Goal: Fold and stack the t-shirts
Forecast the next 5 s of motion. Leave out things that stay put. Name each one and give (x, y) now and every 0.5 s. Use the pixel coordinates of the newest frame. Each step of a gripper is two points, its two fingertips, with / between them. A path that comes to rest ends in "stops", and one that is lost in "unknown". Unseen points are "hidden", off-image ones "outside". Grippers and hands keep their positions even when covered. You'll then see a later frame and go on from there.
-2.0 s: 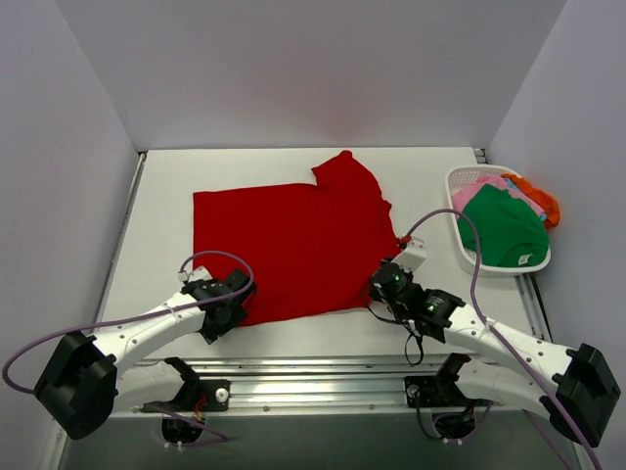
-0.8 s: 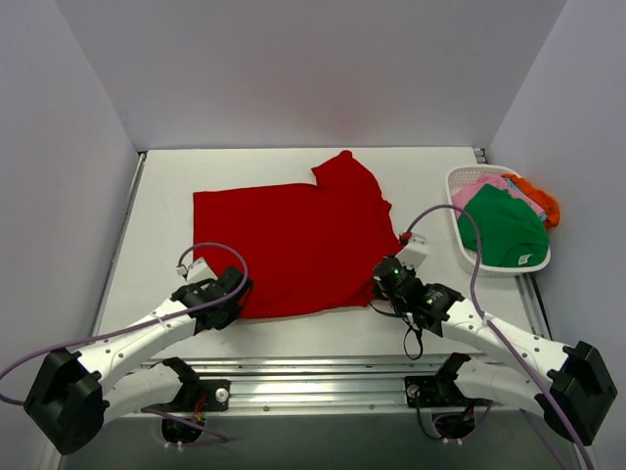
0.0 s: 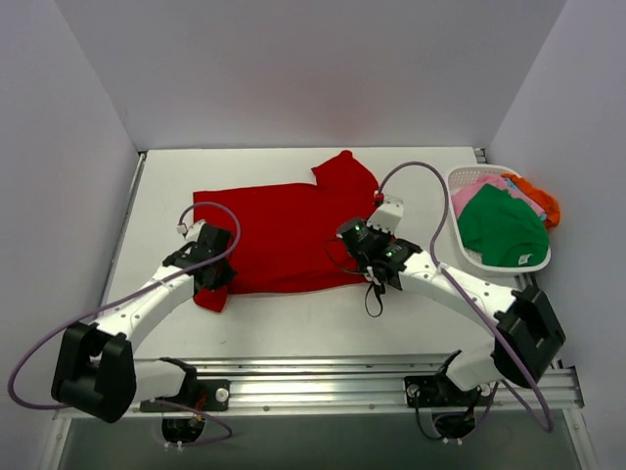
left gripper: (219, 286)/(225, 283) (225, 254)/(231, 252) (220, 255)/(238, 245) (215, 256)/(241, 240) (210, 258)/(243, 235) (208, 259)/(244, 233) stops
right gripper: (353, 257)/(359, 260) (341, 224)/(347, 227) (339, 207)/(349, 211) (332, 210)/(350, 218) (325, 214)/(350, 226) (314, 221)/(344, 236) (315, 221)/(344, 237) (318, 223)/(344, 238) (320, 224)/(342, 237) (315, 215)/(338, 229) (307, 203)/(334, 218)

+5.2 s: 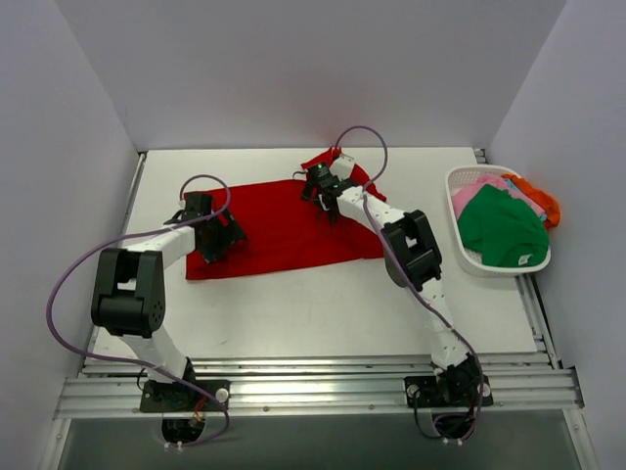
left gripper: (208, 262)/(246, 237) (196, 277)/(233, 251) (199, 301)/(234, 277) (203, 292)/(235, 267) (203, 284)/(230, 257) (204, 280)/(228, 256) (207, 273)/(221, 258) (206, 267)/(214, 258) (198, 266)/(204, 256) (180, 270)/(194, 235) (162, 264)/(177, 219)
right gripper: (303, 197)/(332, 213) (315, 216)/(345, 233) (319, 231)/(349, 249) (313, 235)/(343, 252) (313, 238)/(343, 254) (312, 240)/(341, 256) (311, 241)/(340, 256) (311, 241)/(340, 256) (309, 239)/(339, 255) stops

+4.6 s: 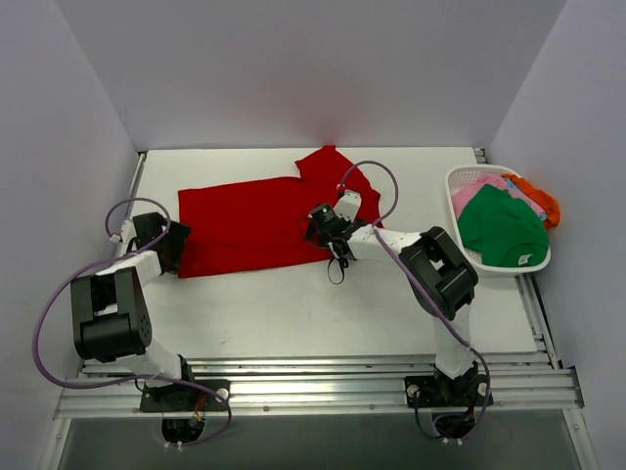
red t-shirt: (287, 218) (287, 218) (287, 218) (287, 218) (289, 217) (290, 218) (290, 218) (294, 229) (302, 250) stops
left gripper: (174, 271)/(191, 228) (161, 259)/(176, 215) (164, 235)/(183, 196) (168, 220)/(190, 185) (178, 220)/(200, 183) (179, 218)/(202, 181) (187, 221)/(211, 188) (191, 226)/(216, 195) (191, 228)/(216, 197) (189, 222)/(217, 190) (192, 208)/(223, 180)
right gripper: (306, 237)/(335, 254) (309, 228)/(339, 245) (321, 180)/(354, 198) (329, 159)/(361, 177) (334, 158)/(363, 176) (343, 169)/(368, 190) (353, 195)/(376, 216) (366, 222)/(386, 242) (375, 260)/(393, 279) (364, 241)/(404, 260) (370, 233)/(412, 253)

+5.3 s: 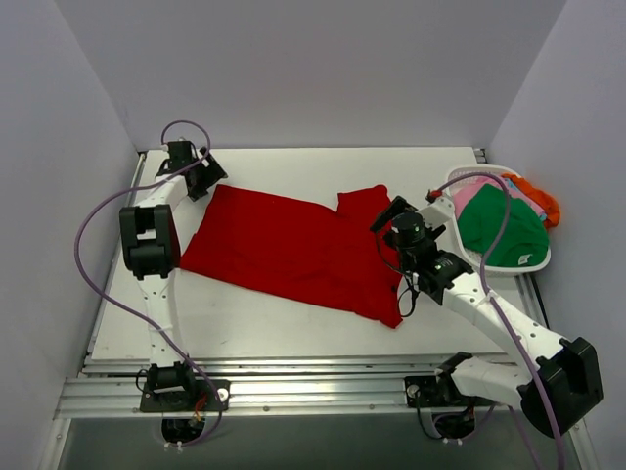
red t-shirt: (302, 250) (303, 250) (300, 249) (296, 249) (296, 248) (295, 248) (295, 248) (294, 250) (293, 255) (288, 264) (280, 265)
left gripper: (194, 200)/(226, 175) (222, 195)/(237, 185) (217, 197)/(224, 192) (205, 201)/(211, 196) (205, 200)/(211, 195) (206, 199)/(212, 194) (206, 197)/(211, 192) (203, 202)/(209, 197) (200, 218)/(206, 212) (193, 230)/(199, 223) (173, 240)/(193, 222)
right gripper: (373, 229)/(416, 249) (385, 226)/(427, 247) (379, 204)/(415, 221) (367, 179)/(397, 193) (357, 181)/(377, 191) (354, 187)/(364, 192) (360, 187)/(368, 191) (360, 188)/(368, 192) (356, 217)/(364, 222) (351, 270)/(359, 275) (344, 276)/(363, 288)

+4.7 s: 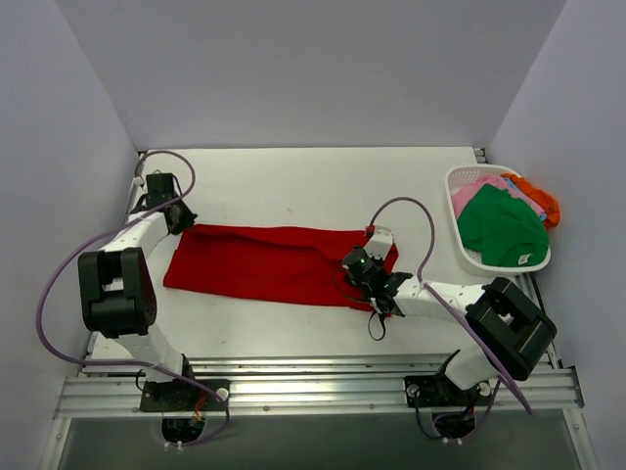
red t-shirt: (286, 265) (278, 265) (274, 265) (273, 265) (274, 259) (269, 245) (264, 233) stops
left gripper: (189, 226)/(196, 218) (165, 248)/(192, 224) (160, 243)/(190, 217) (213, 195)/(236, 205) (237, 173)/(258, 202) (228, 173)/(251, 204) (219, 175)/(242, 207) (213, 183)/(238, 213) (211, 193)/(238, 223) (208, 199)/(236, 229) (205, 203)/(233, 234)
right gripper: (348, 275)/(358, 280) (342, 277)/(366, 292) (331, 263)/(362, 282) (334, 256)/(355, 270) (335, 242)/(348, 250) (314, 196)/(328, 208) (292, 144)/(309, 166) (295, 142)/(310, 170) (250, 243)/(282, 260) (219, 290)/(259, 303) (222, 284)/(242, 293)

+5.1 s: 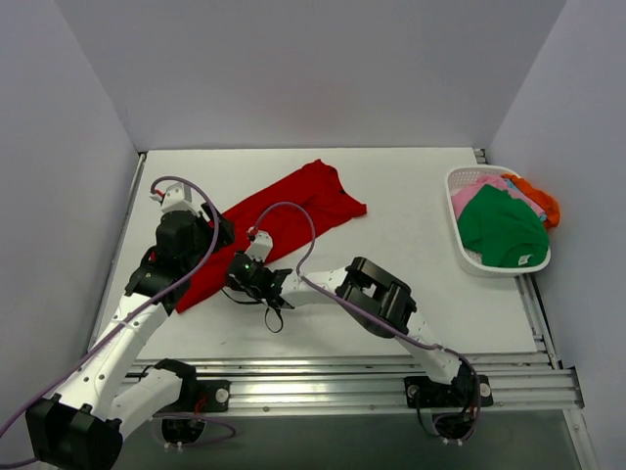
red t-shirt: (265, 231) (272, 235) (302, 245) (304, 247) (304, 247) (304, 247) (308, 246) (318, 244) (324, 247) stops
left gripper: (205, 204)/(233, 235) (206, 204)/(234, 236) (219, 213)/(243, 244) (240, 248)/(258, 282) (248, 264)/(259, 299) (258, 297)/(268, 319) (270, 307)/(273, 316) (299, 311)/(301, 318) (313, 318)/(315, 325) stops
right gripper: (229, 281)/(237, 287) (254, 288)/(261, 294) (316, 291)/(323, 297) (326, 304)/(355, 324) (296, 299)/(330, 319) (325, 315)/(359, 335) (340, 320)/(372, 340) (333, 332)/(362, 349) (330, 342)/(359, 357) (343, 350)/(370, 358) (348, 351)/(376, 359)

